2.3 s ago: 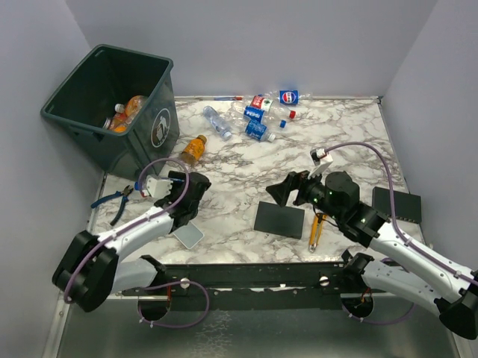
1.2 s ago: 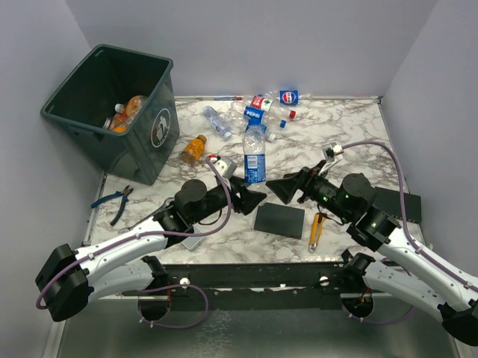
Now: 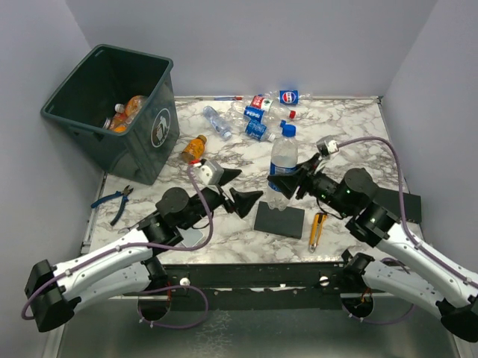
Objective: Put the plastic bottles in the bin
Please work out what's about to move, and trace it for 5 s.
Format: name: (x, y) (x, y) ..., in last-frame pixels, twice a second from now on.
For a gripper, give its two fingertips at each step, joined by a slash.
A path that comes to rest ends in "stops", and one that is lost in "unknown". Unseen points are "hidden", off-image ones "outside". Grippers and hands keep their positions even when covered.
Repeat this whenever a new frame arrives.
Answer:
clear water bottle with blue cap: (282, 169) (285, 182) (285, 183) (284, 183) (283, 183) (279, 179) (240, 155) (153, 108) (99, 88) (100, 107) (104, 122)
robot's left gripper: (243, 172)/(263, 191) (264, 137)/(283, 154) (283, 149)/(292, 158) (280, 141)/(288, 147) (285, 146)/(290, 150) (277, 138)/(282, 142) (247, 106)/(253, 110) (125, 38)/(138, 34) (73, 59)/(83, 52) (87, 80)/(97, 72) (85, 56)/(118, 37)
robot's right gripper: (269, 176)/(277, 169) (273, 189)/(280, 180) (274, 191)/(281, 182) (273, 192)/(280, 183) (273, 192)/(280, 183) (271, 200)/(286, 183) (269, 199)/(283, 181) (281, 195)/(293, 173) (276, 204)/(288, 188) (283, 204)/(295, 189) (278, 203)/(291, 190)

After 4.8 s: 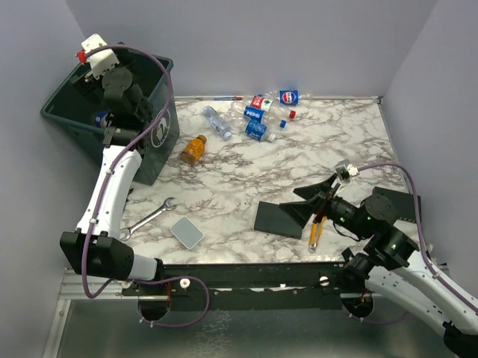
small orange juice bottle: (193, 150) (193, 150) (193, 150) (193, 150) (193, 150) hidden hidden (241, 146) (252, 156) (260, 162) (264, 167)
robot's left gripper: (83, 78)/(112, 57) (123, 40)/(159, 35) (185, 81)/(216, 86) (204, 144)/(229, 151) (187, 148)/(211, 154) (182, 151)/(204, 156) (193, 155)/(207, 157) (238, 157)/(250, 159) (256, 166)/(262, 173) (264, 172)/(270, 180) (253, 167)/(265, 183)
robot's right gripper: (280, 203)/(293, 189) (276, 203)/(290, 190) (272, 202)/(286, 191) (276, 197)/(292, 189) (275, 197)/(292, 190) (279, 196)/(296, 189) (280, 195)/(298, 189) (268, 181)/(286, 176) (258, 168)/(272, 164) (254, 165)/(262, 161) (263, 174)/(273, 165)

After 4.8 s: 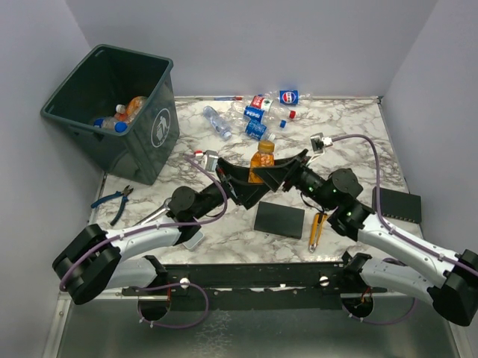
small orange juice bottle: (261, 163) (268, 172) (274, 181) (278, 185) (276, 180) (263, 155) hidden hidden (103, 81) hidden (122, 92)
robot's left gripper: (262, 170)/(272, 184) (251, 145)/(264, 163) (274, 163)/(285, 172) (278, 166)/(285, 171) (276, 167)/(282, 170) (258, 144)/(266, 148) (199, 89)/(214, 90) (114, 60)/(129, 54) (81, 69)/(94, 61) (107, 60)/(120, 54) (126, 41)/(158, 27)
robot's right gripper: (255, 167)/(263, 161) (266, 190)/(276, 176) (267, 192)/(277, 178) (268, 191)/(279, 177) (264, 193)/(280, 175) (280, 178)/(296, 162) (308, 167)/(329, 160) (309, 175)/(332, 178) (293, 193)/(312, 198) (290, 194)/(308, 199) (286, 191)/(305, 193)

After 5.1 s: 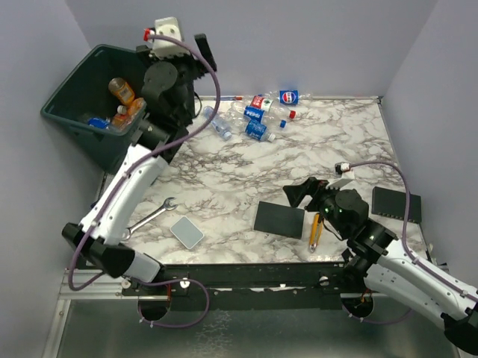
blue-labelled bottle with white cap: (250, 128) (250, 128) (250, 128) (250, 128) (248, 129) (239, 139) (242, 145) (251, 168) (267, 181) (275, 190) (273, 189)
small pale blue clear bottle: (217, 122) (217, 122) (217, 122) (217, 122) (217, 122) (208, 128) stops
robot's left gripper: (162, 47)/(198, 39) (207, 136)/(236, 141) (201, 165)/(228, 169) (198, 163)/(225, 167) (198, 163)/(226, 167) (198, 163)/(225, 167) (192, 161)/(220, 164) (213, 160)/(236, 180) (244, 170)/(246, 197) (265, 164)/(257, 188) (272, 172)/(261, 194)
robot's right gripper: (285, 186)/(306, 187) (273, 165)/(298, 166) (264, 137)/(285, 139) (249, 131)/(268, 121) (245, 139)/(262, 128) (243, 151)/(254, 142) (248, 162)/(261, 155) (259, 187)/(270, 181) (275, 201)/(287, 194) (279, 206)/(290, 199) (279, 207)/(289, 199)

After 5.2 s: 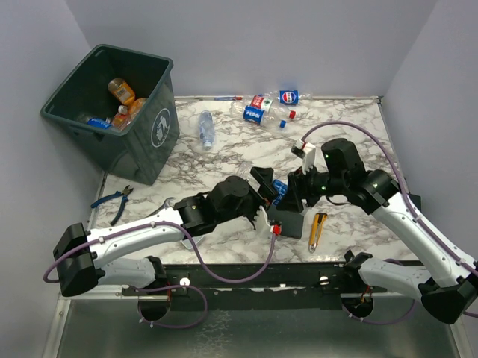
blue-labelled bottle with white cap: (273, 189) (276, 186) (274, 181) (269, 171) (269, 167) (269, 165) (281, 168) (297, 174) (294, 179) stops
robot's left gripper: (273, 172)/(262, 194) (272, 172)/(269, 182) (273, 175)/(278, 189) (281, 173)/(285, 183) (281, 173)/(285, 182) (282, 171)/(287, 181) (268, 164)/(283, 184) (253, 118)/(276, 140) (291, 141)/(308, 153) (291, 141)/(305, 150) (294, 146)/(300, 151)
robot's right gripper: (278, 206)/(288, 197) (277, 206)/(290, 193) (326, 181)/(341, 152) (304, 175)/(316, 152) (275, 163)/(281, 144) (262, 162)/(266, 148) (266, 166)/(270, 153) (284, 173)/(294, 160) (282, 176)/(291, 164) stops

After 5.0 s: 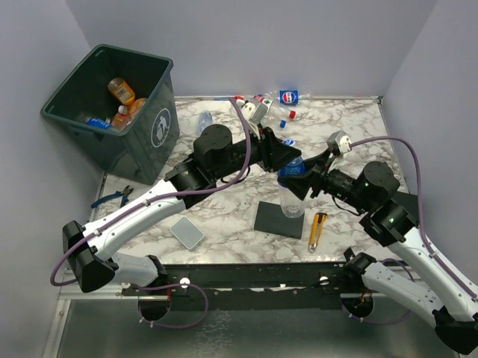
blue-labelled bottle with white cap: (291, 178) (268, 157) (245, 135) hidden hidden (114, 62) (118, 56) (133, 74) (121, 93) (116, 103) (118, 102)
robot's left gripper: (294, 146)/(300, 151) (283, 137)/(290, 141) (245, 105)/(254, 109) (155, 58)/(169, 57) (106, 49)/(119, 44) (83, 31)/(96, 25) (87, 32)/(97, 26) (113, 59)/(122, 54) (89, 61)/(112, 40) (160, 53)/(193, 43) (214, 137)/(241, 138)
robot's right gripper: (280, 176)/(289, 165) (275, 185)/(288, 164) (294, 185)/(306, 164) (291, 179)/(312, 177) (290, 191)/(310, 192) (313, 187)/(331, 188) (318, 186)/(336, 191) (313, 190)/(331, 194) (307, 191)/(326, 195) (299, 185)/(320, 188) (288, 183)/(309, 186)

